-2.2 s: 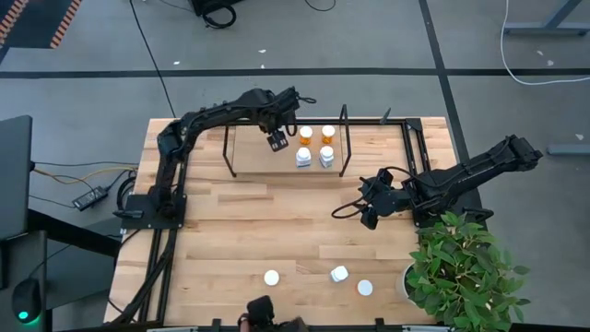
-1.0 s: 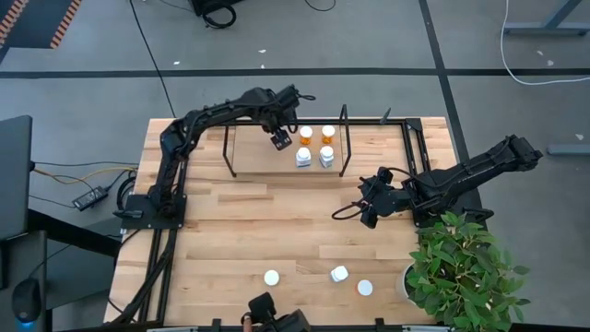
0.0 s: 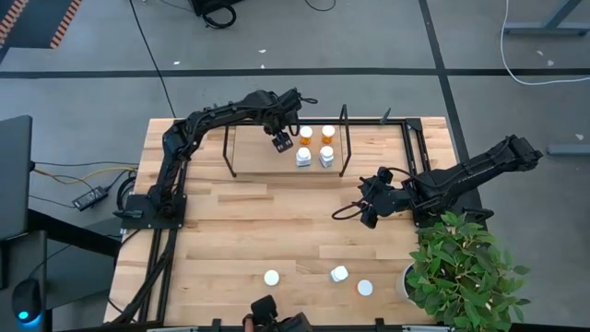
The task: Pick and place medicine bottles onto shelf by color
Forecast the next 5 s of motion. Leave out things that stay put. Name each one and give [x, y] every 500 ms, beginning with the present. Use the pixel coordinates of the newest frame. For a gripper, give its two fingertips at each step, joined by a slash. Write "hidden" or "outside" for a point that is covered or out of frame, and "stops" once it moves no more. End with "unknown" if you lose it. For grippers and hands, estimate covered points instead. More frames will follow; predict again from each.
robot's left gripper: [274, 131]/[281, 143] [274, 132]/[281, 145] [279, 127]/[286, 140] [276, 131]/[282, 143] [276, 132]/[283, 143] [274, 130]/[283, 143] [275, 129]/[285, 143] [271, 127]/[279, 143] [269, 130]/[277, 146] [290, 164]/[296, 179] [288, 179]/[294, 195]
robot's right gripper: [352, 203]/[358, 188] [352, 203]/[358, 188] [353, 203]/[358, 188] [353, 205]/[358, 190] [353, 205]/[358, 191] [353, 206]/[358, 191] [353, 206]/[358, 191] [353, 207]/[358, 193] [353, 205]/[358, 191] [352, 212]/[357, 198] [327, 231]/[328, 214]

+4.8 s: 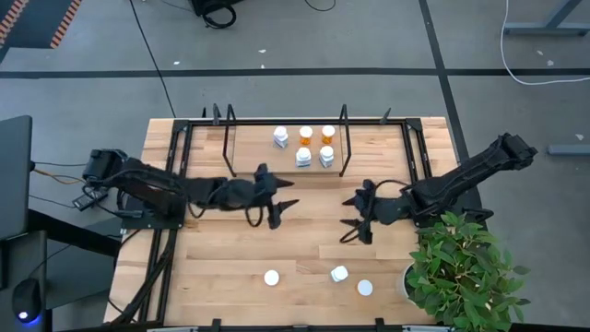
robot's left gripper: [294, 183]/[299, 199] [274, 163]/[282, 179] [256, 162]/[263, 176] [256, 167]/[261, 181] [257, 173]/[262, 185] [257, 172]/[261, 185] [257, 172]/[261, 184] [257, 172]/[261, 184] [257, 173]/[261, 184] [253, 180]/[256, 191] [247, 187]/[248, 199]
robot's right gripper: [341, 220]/[343, 204] [301, 257]/[299, 239] [279, 279]/[275, 258] [274, 288]/[270, 265] [271, 287]/[269, 264] [272, 287]/[269, 265] [270, 282]/[270, 260] [270, 279]/[270, 263] [272, 277]/[272, 262] [278, 249]/[278, 234] [272, 203]/[274, 189]

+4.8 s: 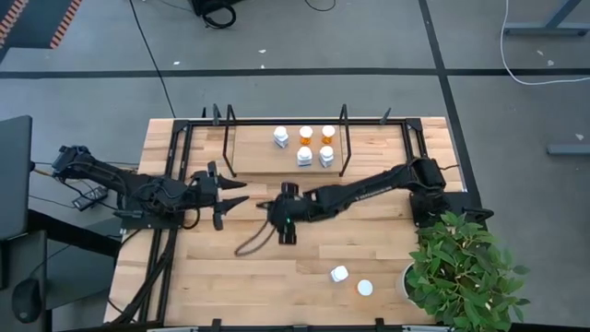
robot's right gripper: [273, 222]/[274, 208] [272, 177]/[275, 164] [272, 162]/[277, 151] [277, 160]/[283, 149] [279, 160]/[284, 149] [277, 160]/[283, 150] [276, 161]/[283, 151] [277, 163]/[283, 152] [276, 162]/[283, 151] [288, 156]/[294, 142] [313, 160]/[317, 146]

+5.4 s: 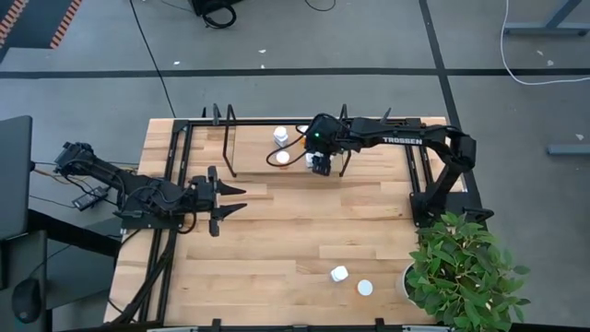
robot's right gripper: [313, 159]/[317, 143] [311, 163]/[315, 148] [311, 163]/[314, 148] [314, 167]/[317, 153] [310, 165]/[313, 152] [305, 163]/[307, 152] [305, 165]/[307, 154] [305, 164]/[307, 153] [305, 163]/[308, 150] [303, 160]/[307, 146] [302, 159]/[305, 145]

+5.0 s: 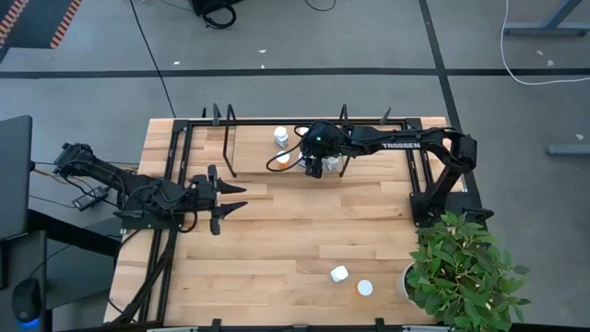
white medicine bottle: [339, 274] [339, 274] [339, 274] [339, 274] [339, 274] [339, 274] [339, 274] [338, 274] [330, 271] [314, 260] [292, 241]
robot's right gripper: [302, 159]/[305, 145] [300, 178]/[302, 162] [317, 244]/[314, 225] [330, 273]/[327, 253] [338, 282]/[334, 260] [341, 281]/[338, 259] [341, 281]/[338, 259] [340, 278]/[338, 264] [334, 278]/[331, 265] [318, 267]/[316, 254] [295, 242]/[294, 228]

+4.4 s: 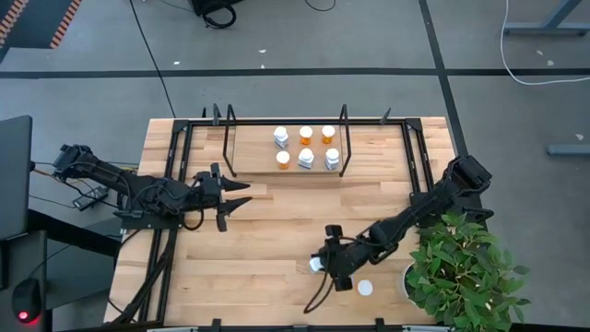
white medicine bottle: [318, 264] [296, 245] [277, 219] [263, 182] [257, 166] [264, 181] [269, 193] [271, 199] [273, 205] stops
robot's left gripper: [251, 186]/[253, 197] [251, 185]/[253, 197] [249, 190]/[250, 202] [239, 200]/[238, 213] [236, 198]/[235, 212] [232, 167]/[237, 178] [234, 169]/[239, 181] [234, 167]/[239, 178] [240, 180]/[242, 193] [240, 186]/[242, 199] [241, 198]/[241, 212]
robot's right gripper: [320, 270]/[318, 257] [298, 247]/[297, 233] [275, 231]/[274, 218] [260, 189]/[260, 177] [254, 158]/[256, 146] [261, 164]/[262, 152] [273, 208]/[271, 197] [275, 218]/[274, 206] [272, 211]/[272, 194] [275, 206]/[275, 188] [306, 207]/[306, 187]

